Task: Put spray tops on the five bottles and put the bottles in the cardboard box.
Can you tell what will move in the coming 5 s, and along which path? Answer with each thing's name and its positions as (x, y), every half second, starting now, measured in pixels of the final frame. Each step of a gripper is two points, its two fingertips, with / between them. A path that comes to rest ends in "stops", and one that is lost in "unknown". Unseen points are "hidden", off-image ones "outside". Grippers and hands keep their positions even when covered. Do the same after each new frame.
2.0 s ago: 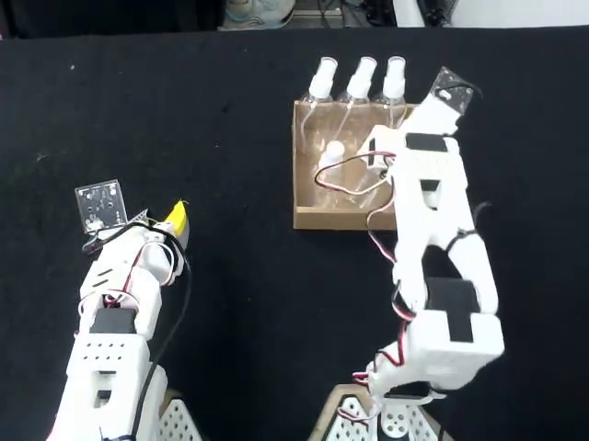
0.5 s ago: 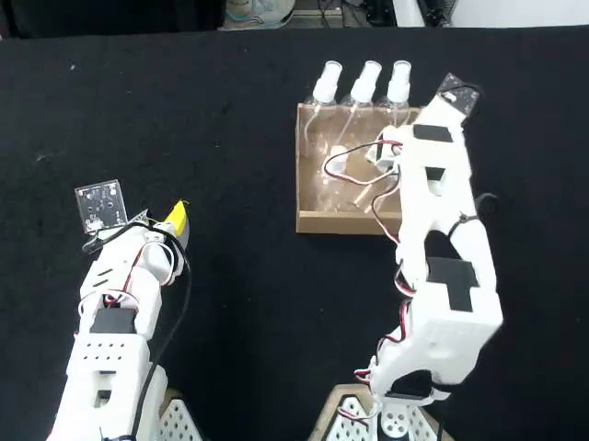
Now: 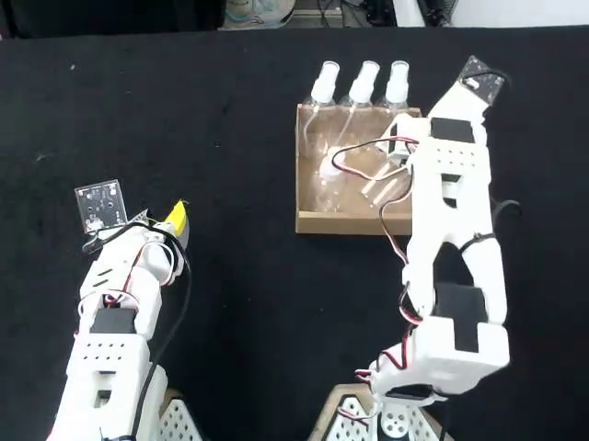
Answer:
clear spray bottle: hidden hidden (543, 158) (540, 164) (537, 171) (532, 174) stops
right gripper: (418, 136)/(453, 150) (473, 133)/(508, 152) (526, 142)/(560, 167) (522, 151)/(557, 178) (518, 160)/(555, 188) (513, 163)/(551, 192) (505, 165)/(549, 194) (495, 166)/(548, 195) (507, 163)/(551, 192) (534, 158)/(558, 186) (517, 171)/(545, 189)

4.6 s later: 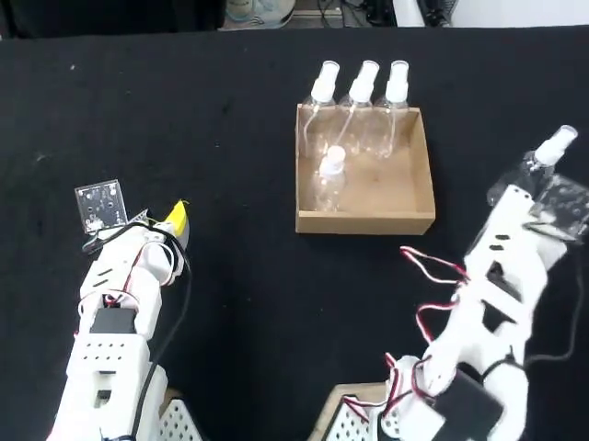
clear spray bottle: (529, 172) (529, 172) (529, 172) hidden hidden hidden (556, 183) (550, 189) (549, 202) (547, 202) (534, 220)
right gripper: (523, 180)/(549, 198) (515, 168)/(544, 187) (512, 160)/(543, 179) (527, 166)/(555, 185) (543, 173)/(566, 190) (554, 179)/(574, 196) (549, 180)/(571, 199) (543, 180)/(568, 202) (544, 187)/(570, 209) (543, 188)/(569, 209) (531, 202)/(558, 223)

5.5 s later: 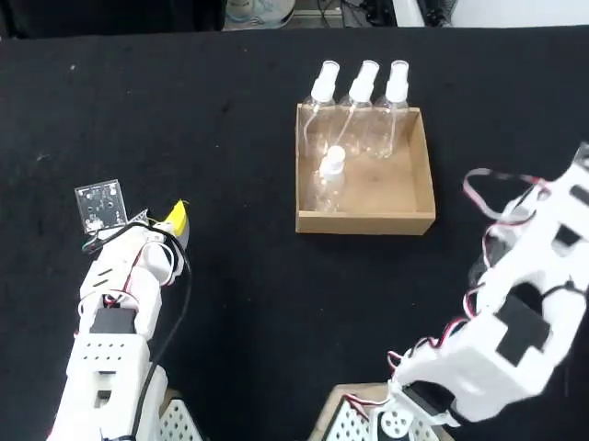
clear spray bottle: (507, 247) (482, 277) (474, 290) stops
right gripper: (505, 230)/(532, 250) (486, 249)/(514, 268) (506, 240)/(533, 258) (534, 215)/(560, 234) (546, 191)/(569, 210) (539, 195)/(562, 214) (543, 191)/(565, 210) (548, 198)/(569, 217) (552, 205)/(574, 224) (559, 205)/(580, 224) (563, 204)/(584, 223)

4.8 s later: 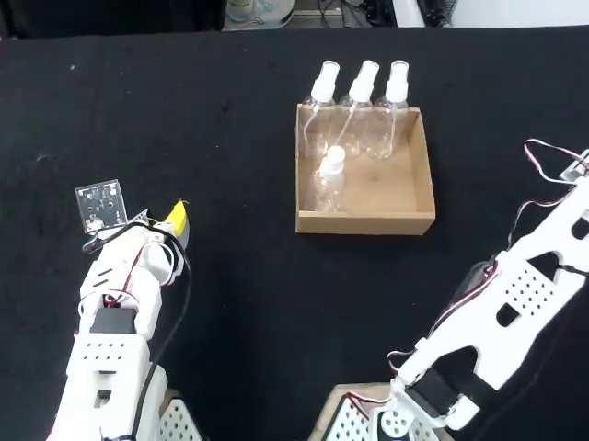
right gripper: (564, 202)/(585, 221) (561, 207)/(582, 226) (558, 207)/(579, 226) (556, 206)/(577, 225) (557, 205)/(578, 224) (560, 202)/(581, 222) (559, 195)/(579, 214) (553, 194)/(573, 214) (569, 211)/(587, 231) (560, 205)/(580, 224) (552, 200)/(573, 220)

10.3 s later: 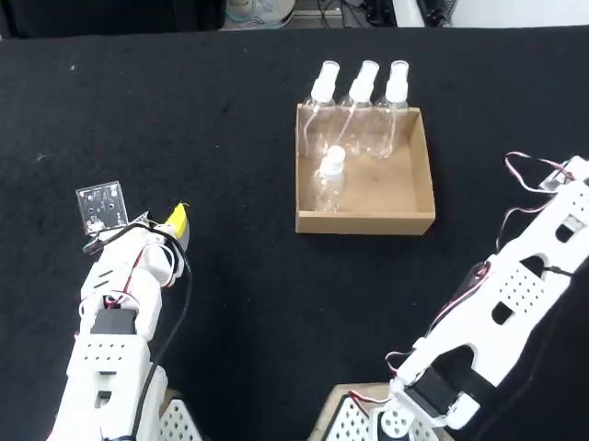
right gripper: (549, 208)/(572, 227) (560, 204)/(581, 223) (555, 190)/(576, 209) (555, 190)/(576, 209) (554, 191)/(575, 211) (554, 192)/(575, 212) stops

